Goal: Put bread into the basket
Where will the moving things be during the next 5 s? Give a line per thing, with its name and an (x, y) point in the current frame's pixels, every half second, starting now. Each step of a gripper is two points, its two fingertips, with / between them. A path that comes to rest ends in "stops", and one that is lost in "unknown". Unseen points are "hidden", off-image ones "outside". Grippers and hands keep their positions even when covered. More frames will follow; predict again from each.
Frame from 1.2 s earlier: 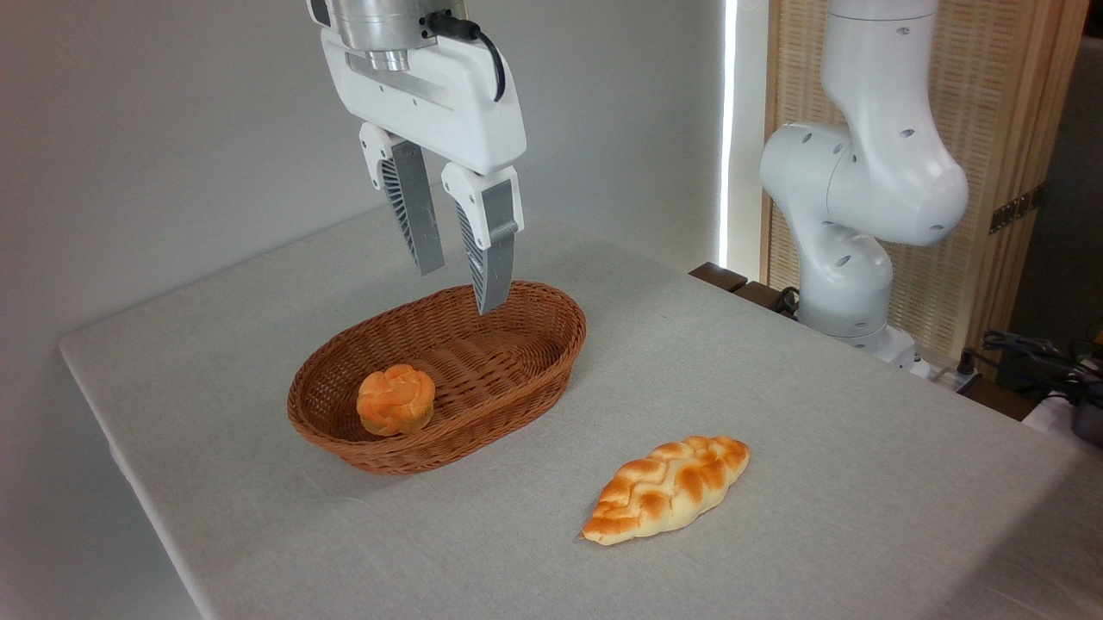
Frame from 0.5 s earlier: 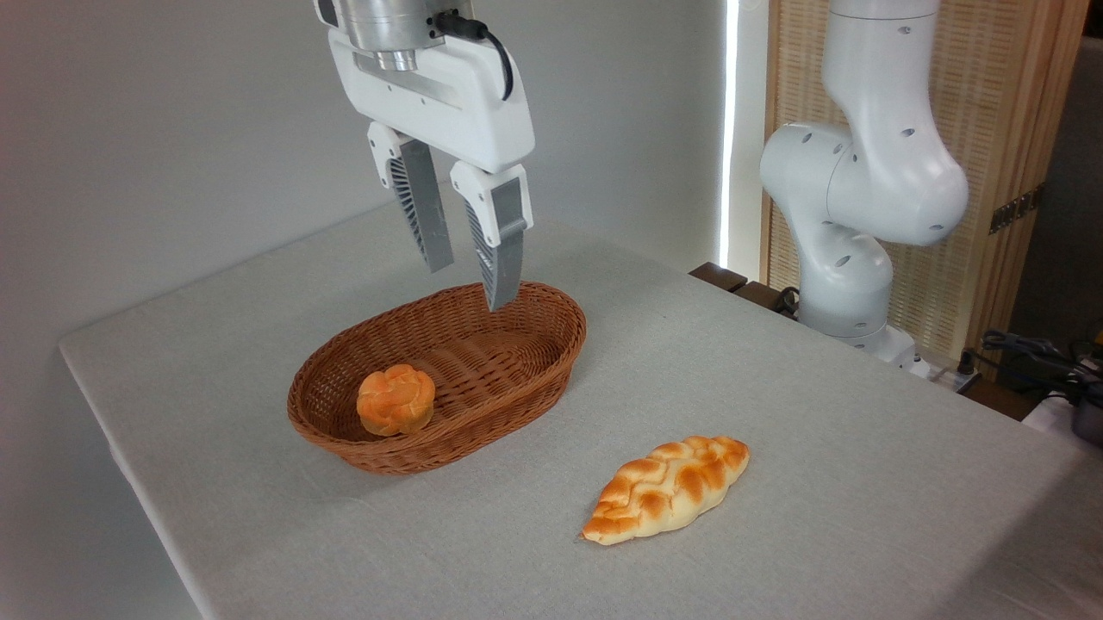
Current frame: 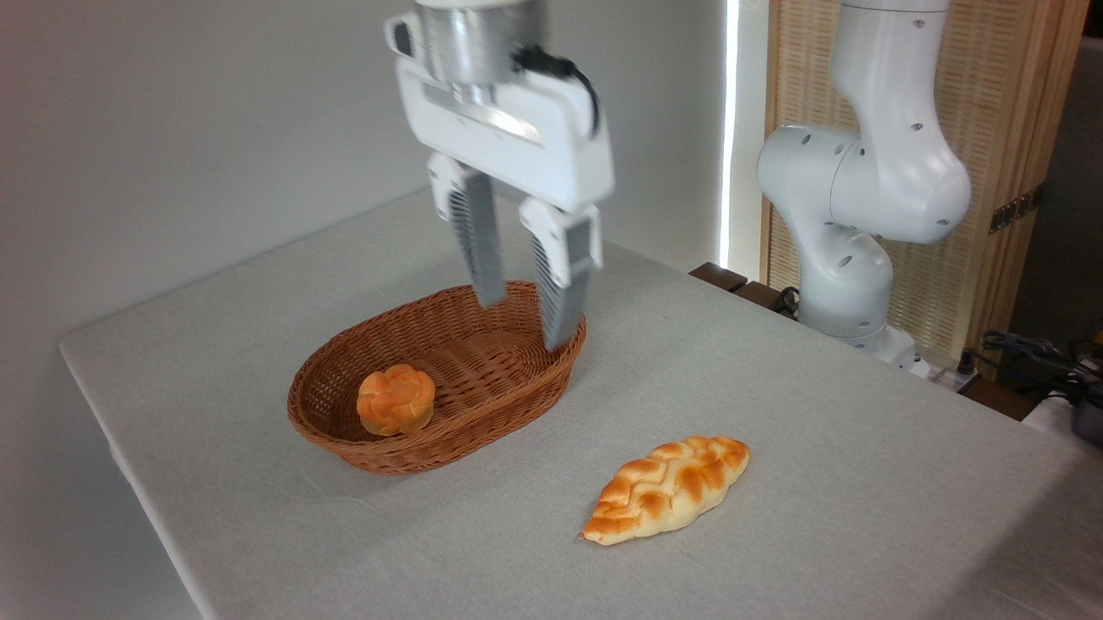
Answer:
braided bread loaf: (667, 489) (667, 489) (667, 489) (667, 489) (666, 487) (665, 486) (665, 485) (625, 419) (552, 343) (483, 314) (479, 335)
robot gripper: (493, 301)/(560, 344) (586, 396)/(651, 443) (623, 430)/(689, 475) (653, 457)/(717, 501) (653, 458)/(708, 499) (653, 460)/(700, 496) (657, 468)/(691, 494) (620, 396)/(648, 417) (547, 318)/(572, 335) (475, 296)/(497, 311) (469, 318)/(491, 333)

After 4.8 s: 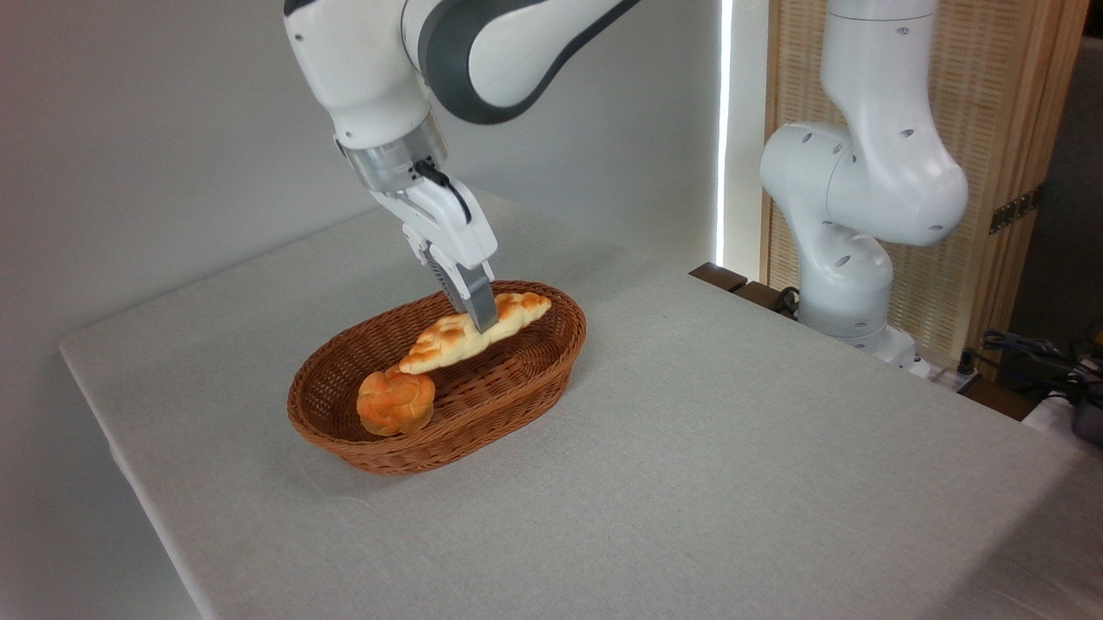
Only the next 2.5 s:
braided bread loaf: (476, 332) (483, 339) (487, 349) stops
robot gripper: (465, 315)/(488, 331) (474, 321)/(496, 337) (468, 317)/(506, 341) (436, 289)/(489, 325) (435, 258)/(493, 301) (429, 269)/(484, 312)

